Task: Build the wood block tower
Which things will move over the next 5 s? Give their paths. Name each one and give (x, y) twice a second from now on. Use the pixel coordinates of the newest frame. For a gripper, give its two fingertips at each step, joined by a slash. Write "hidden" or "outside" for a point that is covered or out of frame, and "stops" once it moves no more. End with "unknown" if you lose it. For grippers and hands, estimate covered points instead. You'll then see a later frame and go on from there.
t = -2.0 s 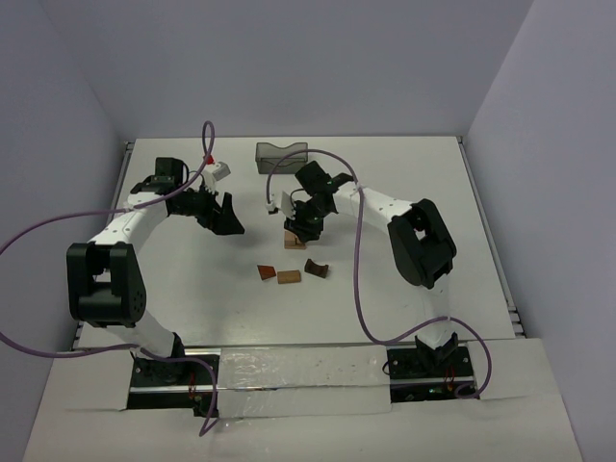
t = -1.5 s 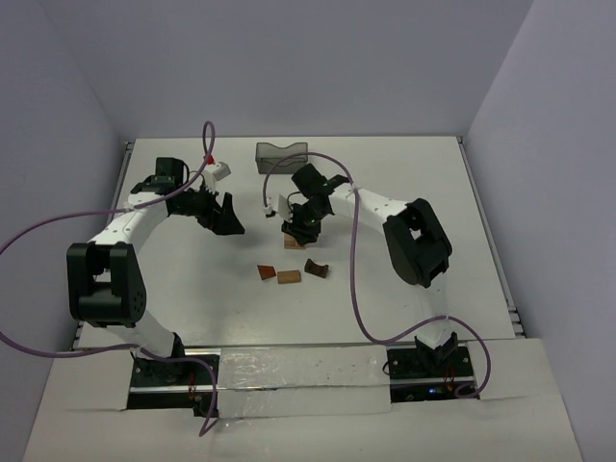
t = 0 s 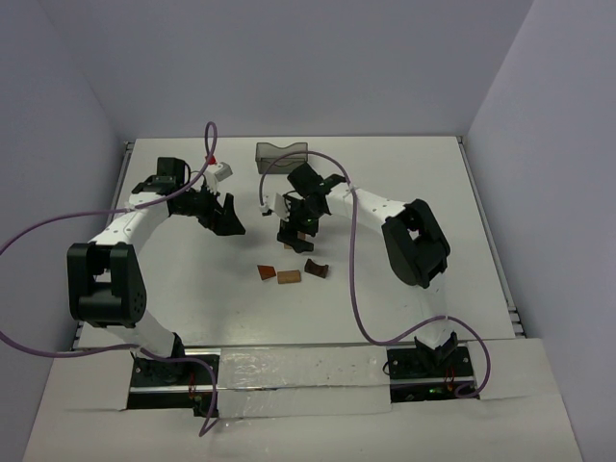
brown rectangular wood block: (289, 277) (289, 277) (289, 277) (289, 277) (289, 277) (287, 273) (286, 267) (286, 253) (284, 235) (287, 228) (291, 229)
robot's left gripper: (231, 219)/(245, 230) (224, 211)/(240, 225) (253, 230)/(263, 255) (279, 259)/(284, 280) (287, 265)/(289, 283) (288, 266)/(290, 275) (283, 271)/(284, 280) (287, 254)/(288, 264) (284, 229)/(284, 238) (289, 224)/(288, 232) (292, 227)/(291, 235)
robot's right gripper: (297, 253)/(299, 225) (295, 234)/(299, 204) (332, 215)/(347, 188) (357, 228)/(378, 207) (358, 228)/(379, 207) (358, 229)/(379, 209) (356, 229)/(377, 209) (355, 229)/(376, 210) stops

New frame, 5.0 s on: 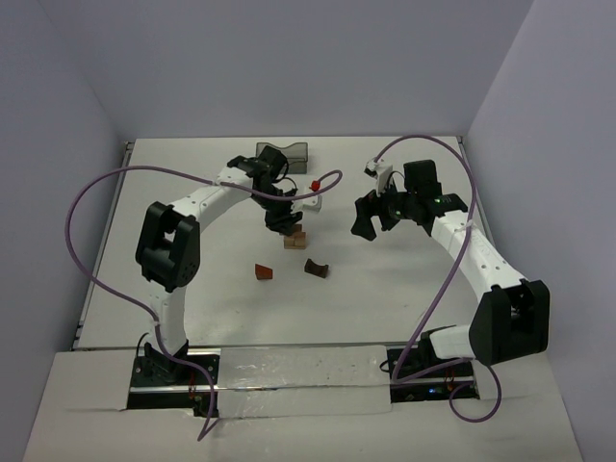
robot's left gripper: (292, 227)/(291, 235) (294, 229)/(293, 237) (298, 230)/(297, 238) (297, 231)/(296, 239) (297, 231)/(296, 239) (296, 231)/(296, 240) (296, 225)/(294, 249) (295, 206)/(295, 233) (240, 171)/(256, 198) (220, 188)/(242, 209) (221, 191)/(242, 212)
robot's right gripper: (352, 230)/(373, 213) (352, 231)/(372, 213) (352, 230)/(372, 213) (352, 230)/(372, 213) (351, 230)/(372, 213) (351, 230)/(372, 213) (351, 230)/(372, 213) (351, 230)/(371, 213) (331, 247)/(348, 224) (317, 280)/(330, 257) (320, 278)/(327, 264)

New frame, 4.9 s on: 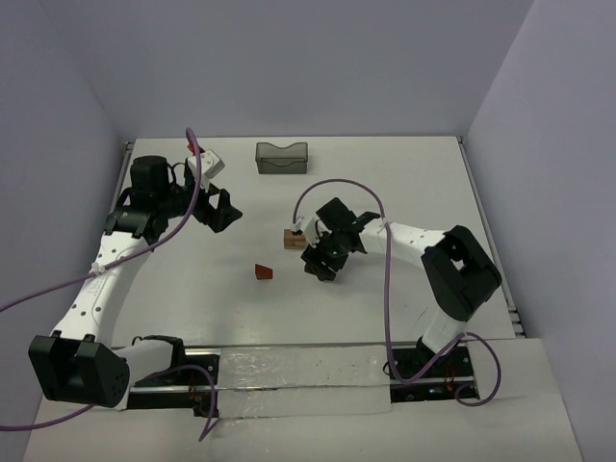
dark brown arch block: (317, 269) (312, 274) (315, 267) (317, 259) (312, 264) (308, 275) (306, 281) (308, 277) (309, 273) (288, 235) (273, 210)
robot's left gripper: (221, 191)/(242, 212) (222, 196)/(241, 217) (250, 212)/(259, 237) (270, 217)/(271, 248) (299, 271)/(295, 287) (302, 274)/(301, 283) (300, 280)/(299, 283) (298, 284)/(297, 286) (299, 277)/(296, 284) (290, 216)/(290, 229) (264, 207)/(266, 216)
robot's right gripper: (319, 279)/(328, 263) (320, 279)/(324, 270) (328, 270)/(330, 264) (330, 261)/(328, 259) (323, 269)/(321, 267) (317, 281)/(315, 280) (315, 286)/(313, 285) (315, 289)/(312, 288) (334, 240)/(332, 239) (351, 202)/(363, 200) (351, 207)/(365, 204)

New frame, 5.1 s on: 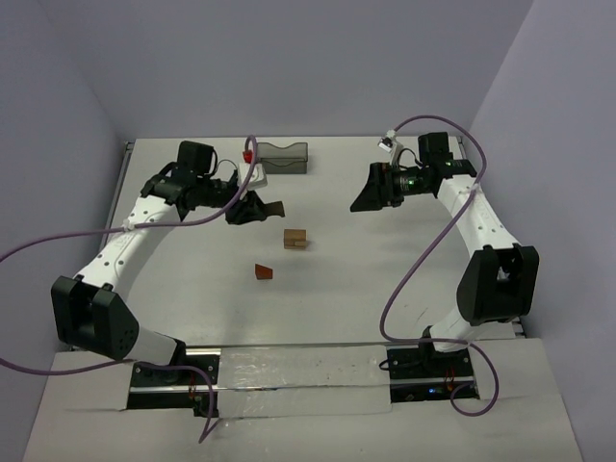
dark brown arch block: (272, 210) (278, 214) (290, 221) (295, 224) (295, 228) stops
robot's left gripper: (265, 207)/(267, 216) (273, 210)/(272, 220) (286, 217)/(285, 227) (290, 220)/(290, 229) (290, 223)/(290, 232) stops

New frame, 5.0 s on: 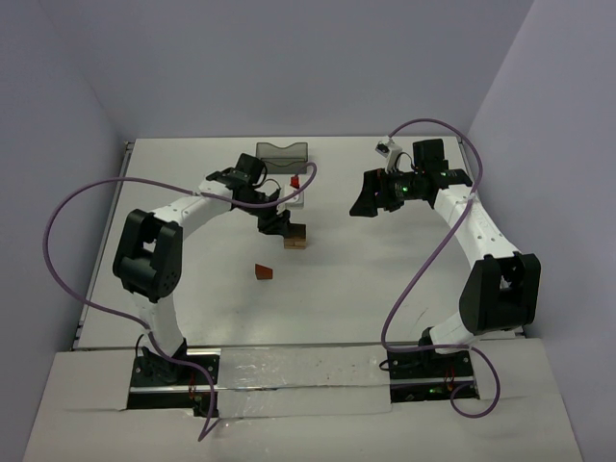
robot's left gripper: (290, 226)/(290, 235) (291, 227)/(291, 236) (291, 227)/(291, 236) (291, 224)/(291, 239) (291, 226)/(291, 235) (292, 225)/(292, 233) (292, 224)/(292, 234) (292, 216)/(291, 241) (281, 199)/(282, 228) (259, 235)/(262, 265) (262, 251)/(263, 277)

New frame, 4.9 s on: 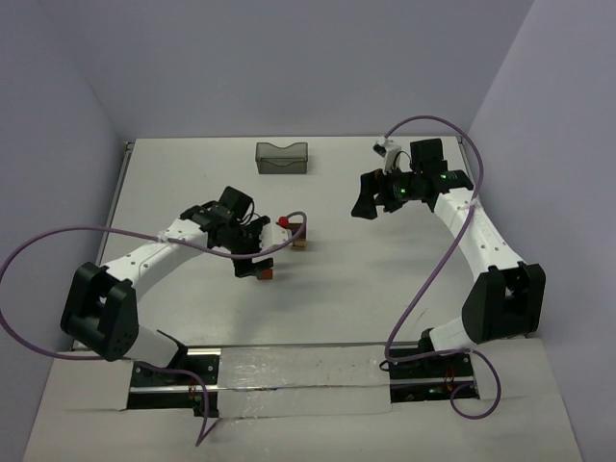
reddish triangular wood block: (264, 272) (264, 272) (265, 272) (267, 269) (266, 255) (259, 241) (256, 240) (259, 251) (258, 260) stops
robot's left gripper: (259, 248)/(260, 274) (263, 256)/(264, 278) (262, 265)/(263, 274) (266, 264)/(268, 272) (275, 244)/(275, 247) (260, 243)/(259, 238) (257, 241)/(256, 234) (260, 252)/(259, 245) (262, 262)/(262, 255) stops
robot's right gripper: (352, 213)/(374, 202) (354, 213)/(376, 202) (354, 213)/(376, 202) (357, 194)/(380, 178) (345, 184)/(370, 148) (303, 244)/(307, 212) (271, 275)/(267, 253) (270, 268)/(266, 250) (268, 267)/(264, 253) stops

